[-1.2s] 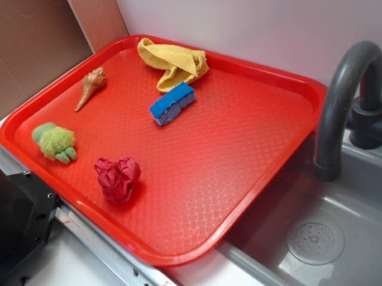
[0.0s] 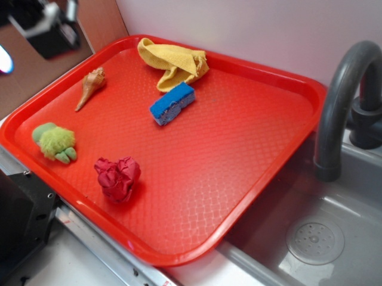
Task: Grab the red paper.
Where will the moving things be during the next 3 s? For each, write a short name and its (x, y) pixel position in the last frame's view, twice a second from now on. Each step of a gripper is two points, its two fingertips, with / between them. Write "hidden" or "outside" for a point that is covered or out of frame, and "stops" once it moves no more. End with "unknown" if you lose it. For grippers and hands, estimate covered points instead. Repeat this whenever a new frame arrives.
crumpled red paper: (118, 178) (121, 183) (124, 188) (127, 193) (104, 154) (75, 106) (45, 57)
robot's right gripper: (11, 70)/(64, 52) (72, 118)/(123, 105) (110, 166)/(158, 157) (124, 196)/(171, 190) (129, 197)/(164, 193) (112, 155)/(147, 149) (59, 63)/(94, 55)

